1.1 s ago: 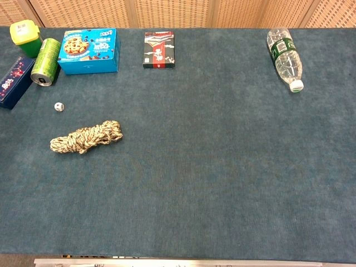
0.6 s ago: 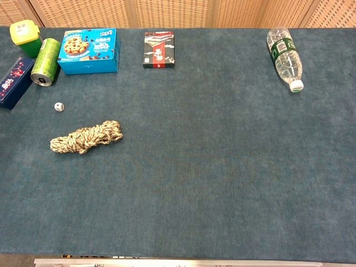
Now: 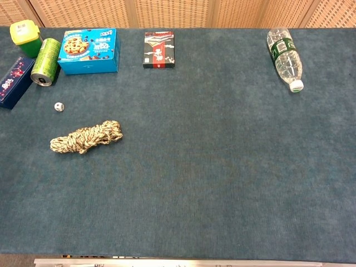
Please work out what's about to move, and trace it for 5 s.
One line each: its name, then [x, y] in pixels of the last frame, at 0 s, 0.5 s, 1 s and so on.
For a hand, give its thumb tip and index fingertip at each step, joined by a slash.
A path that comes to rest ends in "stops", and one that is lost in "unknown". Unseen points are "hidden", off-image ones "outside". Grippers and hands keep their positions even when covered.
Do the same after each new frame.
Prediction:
five-fingered robot hand: outside [4, 101]/[25, 91] [14, 108]/[41, 99] [19, 112]/[45, 103] [25, 114]/[49, 105] [33, 117]/[58, 108] [36, 119]/[60, 110] [37, 120]/[60, 111] [36, 119]/[60, 110] [34, 117]/[58, 109] [34, 115]/[57, 106]

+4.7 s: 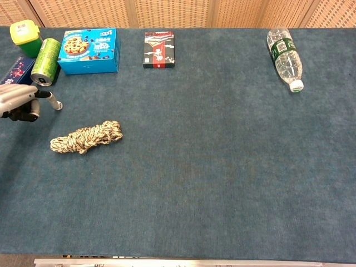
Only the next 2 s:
five-fingered robot hand: [34, 116]/[57, 108] [33, 113]/[56, 105] [34, 110]/[56, 102] [28, 106]/[50, 91] outside

